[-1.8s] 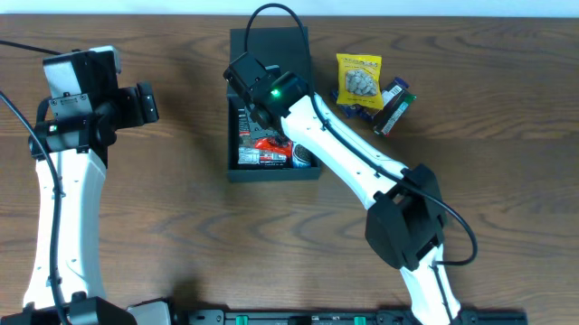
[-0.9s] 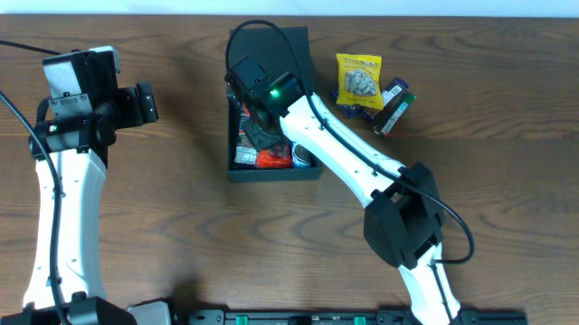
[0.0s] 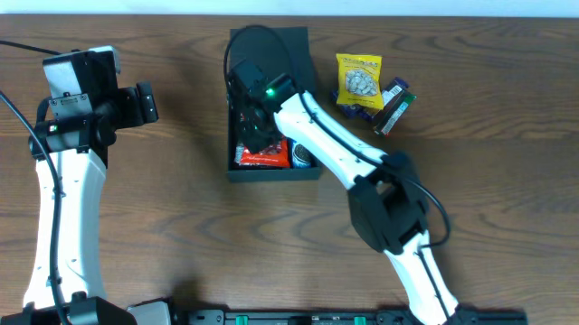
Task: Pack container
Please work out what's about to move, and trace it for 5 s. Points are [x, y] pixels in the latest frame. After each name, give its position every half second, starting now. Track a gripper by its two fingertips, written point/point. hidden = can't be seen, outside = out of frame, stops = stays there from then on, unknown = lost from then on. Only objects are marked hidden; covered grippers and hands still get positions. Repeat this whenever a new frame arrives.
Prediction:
yellow candy bag: [359, 80] [359, 80] [359, 80] [359, 80] [359, 80] [359, 80] [359, 80] [359, 80] [360, 80] [361, 79] [362, 57]
robot's right gripper: [257, 144]/[257, 144] [252, 148]/[252, 148] [291, 119]/[291, 119] [284, 136]/[284, 136] [273, 137]/[273, 137] [273, 121]/[282, 118] [326, 63]/[366, 57] [331, 71]/[369, 67] [338, 85]/[368, 79] [357, 82]/[361, 81] [360, 59]/[362, 59]

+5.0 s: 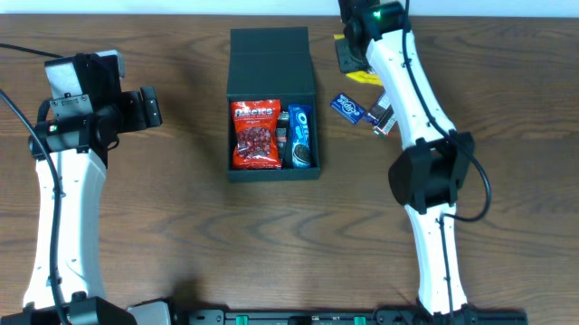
yellow candy bag: [362, 57] [318, 69] [266, 125] [261, 131] [257, 137] [254, 141] [252, 140] [254, 131] stops
robot's right gripper: [360, 59]/[362, 59] [314, 76]/[316, 75] [267, 127]/[269, 127] [255, 138]/[257, 138] [232, 130]/[269, 122] [254, 118]/[254, 118] [244, 156]/[244, 156] [249, 155]/[249, 155] [248, 114]/[248, 114] [257, 131]/[257, 131] [321, 62]/[350, 60]

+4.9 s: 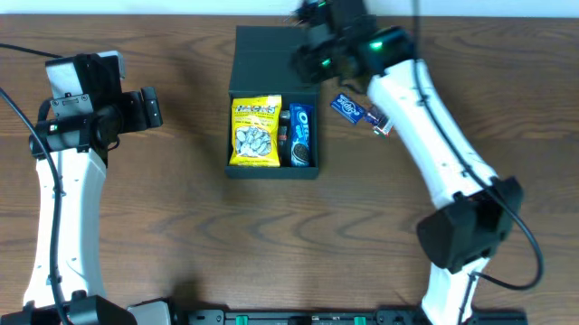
green and black snack bar: [395, 114] [395, 114] [395, 114] [395, 114] [395, 114] [398, 115] [399, 116] [402, 111] [394, 84] [308, 110] [299, 133]
robot's right gripper: [297, 64]/[319, 59] [376, 92]/[398, 99] [389, 110]/[406, 117] [392, 104]/[408, 113] [390, 106]/[406, 115] [392, 110]/[408, 119] [394, 115]/[403, 120] [397, 117]/[404, 120] [387, 81]/[395, 83] [302, 110]/[309, 109] [296, 132]/[302, 132]

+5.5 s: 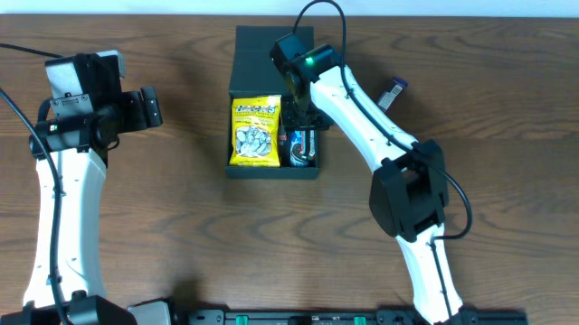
purple chocolate bar: [386, 100] [386, 100] [386, 100] [386, 100] [390, 98] [383, 83] [367, 75] [343, 96] [300, 112] [295, 125] [296, 135]
robot's right gripper: [294, 130]/[314, 129] [328, 83]/[353, 86] [377, 92]/[399, 104] [374, 99]/[393, 112] [378, 105]/[388, 111] [385, 73]/[394, 77] [324, 91]/[334, 91] [363, 97]/[375, 97] [289, 123]/[300, 122] [289, 133]/[300, 134] [290, 141]/[301, 141]

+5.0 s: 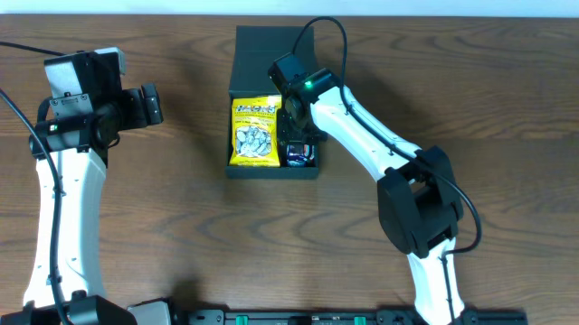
small blue gum pack: hidden hidden [347, 108] [347, 108] [347, 108] [348, 108] [348, 101] [336, 49] [301, 125] [304, 131] [306, 135]
robot's left gripper: [110, 101]/[156, 96] [110, 101]/[156, 96] [110, 102]/[156, 96] [110, 102]/[156, 97] [111, 104]/[156, 98] [111, 104]/[156, 98] [111, 104]/[156, 98] [110, 103]/[156, 97] [110, 103]/[156, 97] [110, 103]/[156, 97] [118, 92]/[163, 88]
robot's right gripper: [290, 141]/[301, 141] [286, 142]/[308, 142] [318, 78]/[347, 81] [334, 97]/[367, 81] [335, 114]/[360, 99] [339, 113]/[357, 102] [343, 113]/[354, 107] [321, 47]/[336, 41] [290, 126]/[305, 127] [288, 129]/[311, 130] [278, 65]/[313, 68]

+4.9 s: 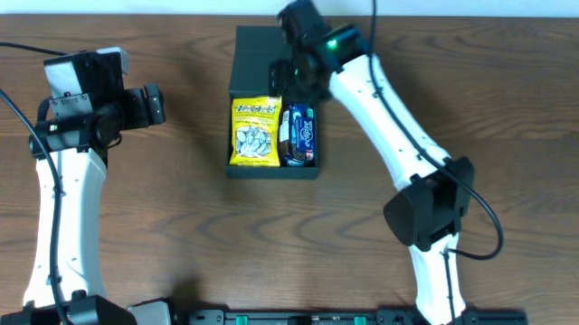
dark green box with hinged lid: [273, 103] [273, 103] [273, 103] [273, 103] [273, 102] [272, 96] [270, 91] [270, 102] [272, 125] [272, 135] [272, 135]
robot's left gripper: [116, 100]/[161, 95] [173, 78]/[197, 73] [201, 60]/[201, 60] [222, 61]/[222, 60] [229, 75]/[230, 75] [233, 73]/[234, 73] [231, 51]/[231, 51] [227, 56]/[228, 56] [199, 39]/[200, 40] [154, 3]/[155, 4] [139, 180]/[141, 180]
robot's right gripper: [272, 86]/[306, 88] [345, 43]/[345, 43] [329, 73]/[329, 73] [326, 78]/[326, 78] [310, 78]/[310, 78] [301, 68]/[301, 68] [306, 60]/[306, 60] [305, 67]/[305, 67] [337, 40]/[337, 40] outside [413, 149]/[413, 149]

